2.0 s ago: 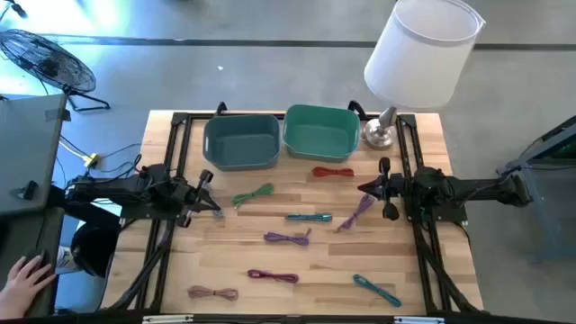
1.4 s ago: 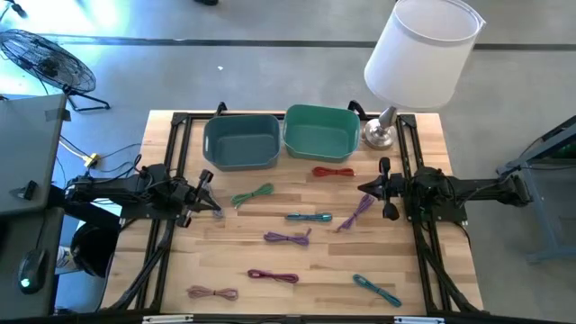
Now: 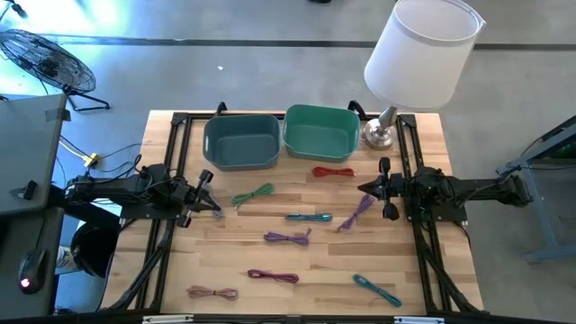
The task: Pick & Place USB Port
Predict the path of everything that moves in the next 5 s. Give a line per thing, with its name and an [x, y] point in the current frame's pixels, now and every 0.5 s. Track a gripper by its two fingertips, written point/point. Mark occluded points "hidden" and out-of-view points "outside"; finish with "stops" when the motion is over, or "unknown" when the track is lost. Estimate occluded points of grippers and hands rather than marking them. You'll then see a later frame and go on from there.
purple coiled cable: [356, 212] [356, 212] [356, 212] [356, 212] [356, 212] [356, 212] hidden hidden [280, 219] [266, 215] [264, 213]
robot's left gripper: [220, 211]/[220, 211] [221, 210]/[221, 210] [226, 197]/[226, 197] [227, 195]/[227, 195] [229, 189]/[228, 197] [229, 185]/[227, 199] [229, 186]/[227, 199] [220, 178]/[219, 193] [230, 182]/[228, 196] [246, 189]/[242, 205] [266, 207]/[257, 221]
robot's right gripper: [358, 189]/[358, 189] [358, 190]/[358, 190] [362, 182]/[362, 178] [356, 193]/[354, 182] [358, 207]/[356, 197] [367, 216]/[362, 207] [361, 213]/[358, 208] [339, 207]/[339, 206] [283, 215]/[283, 214] [264, 212]/[264, 211] [261, 208]/[261, 208]

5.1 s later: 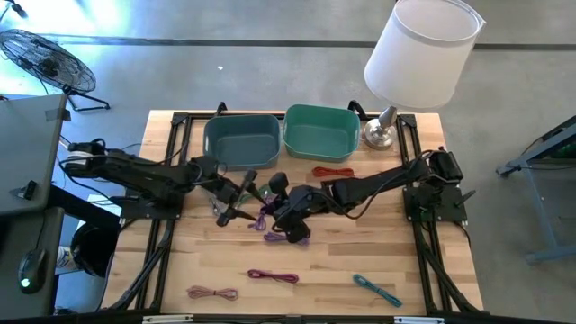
purple coiled cable: [264, 213] [263, 204] [259, 199] [251, 183] [243, 167] hidden [246, 160] stops
robot's left gripper: [267, 208]/[258, 223] [265, 220]/[256, 234] [271, 211]/[264, 225] [270, 208]/[270, 209] [245, 157]/[245, 158] [242, 146]/[240, 155] [256, 146]/[252, 158] [239, 173]/[233, 183] [243, 196]/[235, 207] [253, 212]/[244, 223] [264, 205]/[261, 218]
robot's right gripper: [262, 208]/[262, 207] [263, 202]/[263, 202] [263, 203]/[263, 203] [268, 207]/[266, 200] [283, 200]/[283, 188] [284, 201]/[283, 189] [291, 202]/[290, 190] [316, 220]/[314, 208] [319, 220]/[317, 208] [322, 214]/[320, 203] [320, 201]/[320, 200]

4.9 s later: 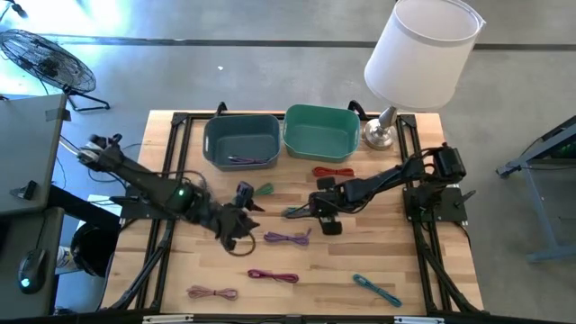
teal coiled cable: [305, 210] [310, 195] [321, 159] [320, 155] [318, 150] [318, 148] [318, 148] [318, 148] [318, 149] [318, 153] [321, 157]
green plastic bin: [321, 132] [321, 132] [321, 132] [321, 132] [321, 132] [321, 132] [321, 132] [321, 132] [321, 133] [319, 138] [315, 143]
robot's left gripper: [265, 209]/[260, 223] [260, 200]/[258, 212] [256, 195]/[255, 206] [255, 193]/[253, 204] [252, 189]/[250, 199] [247, 183]/[244, 194] stops
robot's right gripper: [321, 206]/[321, 204] [325, 196]/[325, 194] [330, 159]/[331, 157] [335, 141]/[338, 133] [328, 163]/[331, 149] [342, 190]/[342, 176] [349, 187]/[351, 174] [344, 181]/[347, 168] [345, 181]/[348, 169] [345, 185]/[347, 174] [346, 179]/[346, 179]

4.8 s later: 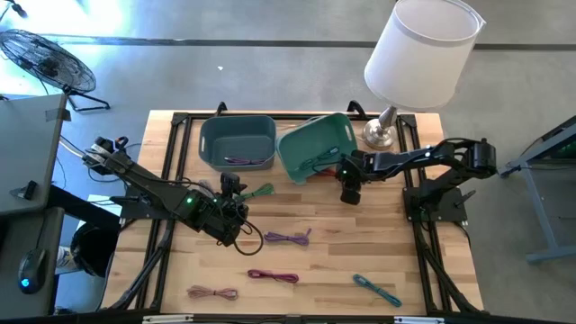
red coiled cable: [333, 173] [332, 177] [332, 179] [325, 187] [313, 177] [304, 162] [303, 154] [302, 179] [301, 204] [304, 201] [290, 206]
green plastic bin: [317, 146] [313, 140] [312, 139] [312, 139] [312, 137] [311, 133] [306, 129] stops
robot's left gripper: [247, 186]/[245, 197] [247, 186]/[245, 197] [247, 185]/[245, 197] [247, 185]/[245, 196] [247, 186]/[244, 198] [246, 189]/[244, 200] [246, 189]/[244, 201] [255, 185]/[254, 196] [268, 175]/[267, 180] [230, 157]/[230, 157] [222, 178]/[222, 178]
robot's right gripper: [345, 182]/[346, 177] [346, 182]/[346, 182] [346, 186]/[346, 186] [339, 194]/[339, 194] [322, 182]/[322, 181] [319, 165]/[319, 164] [318, 155]/[318, 155] [315, 183]/[315, 183] [317, 201]/[317, 201] [322, 199]/[322, 199] [299, 203]/[299, 203]

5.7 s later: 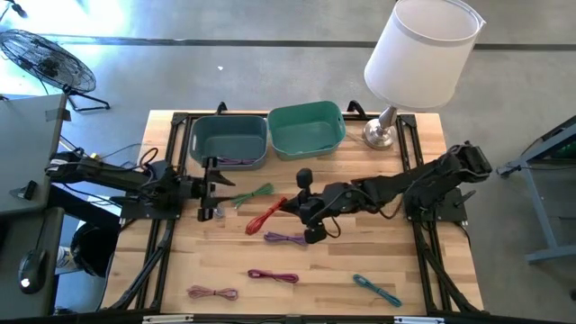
red coiled cable: [265, 216] [258, 213] [250, 210] [242, 203] [233, 181] [223, 160] [230, 152] [240, 146] [246, 143] stops
robot's left gripper: [235, 187]/[234, 199] [248, 199]/[244, 211] [249, 202]/[246, 214] [252, 194]/[249, 206] [253, 186]/[253, 188] [222, 150]/[222, 151] [221, 145]/[222, 157] [210, 163]/[206, 175] [204, 190]/[198, 198] [211, 194]/[205, 201] [209, 193]/[204, 200]
robot's right gripper: [279, 208]/[279, 208] [261, 203]/[261, 202] [259, 199]/[259, 199] [257, 197]/[257, 197] [263, 205]/[262, 198] [278, 205]/[277, 195] [279, 206]/[278, 195] [284, 215]/[282, 204] [285, 218]/[283, 206] [287, 223]/[284, 212] [290, 227]/[288, 216]

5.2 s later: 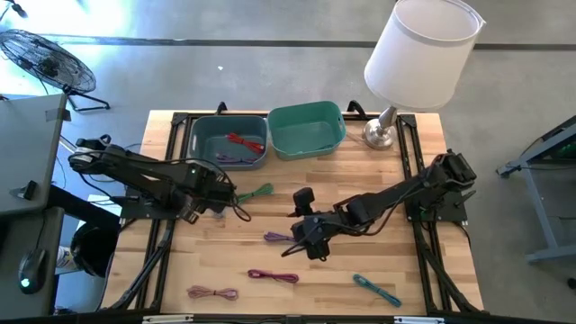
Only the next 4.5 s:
gray coiled cable: [212, 199] [212, 199] [212, 199] hidden hidden [240, 206] [248, 202] [255, 199] [257, 209] [263, 218]
robot's left gripper: [211, 198]/[206, 205] [206, 200]/[202, 207] [211, 199]/[207, 206] [216, 202]/[212, 209] [215, 206]/[215, 207] [231, 208]/[231, 209] [249, 189]/[249, 190] [253, 199]/[253, 199] [256, 213]/[256, 214] [261, 219]/[261, 219]
robot's right gripper: [291, 230]/[288, 218] [292, 232]/[288, 220] [292, 233]/[288, 221] [292, 235]/[289, 223] [292, 235]/[289, 224] [303, 233]/[300, 223] [301, 210]/[302, 199] [283, 223]/[283, 210] [274, 218]/[272, 205] [270, 222]/[266, 209]

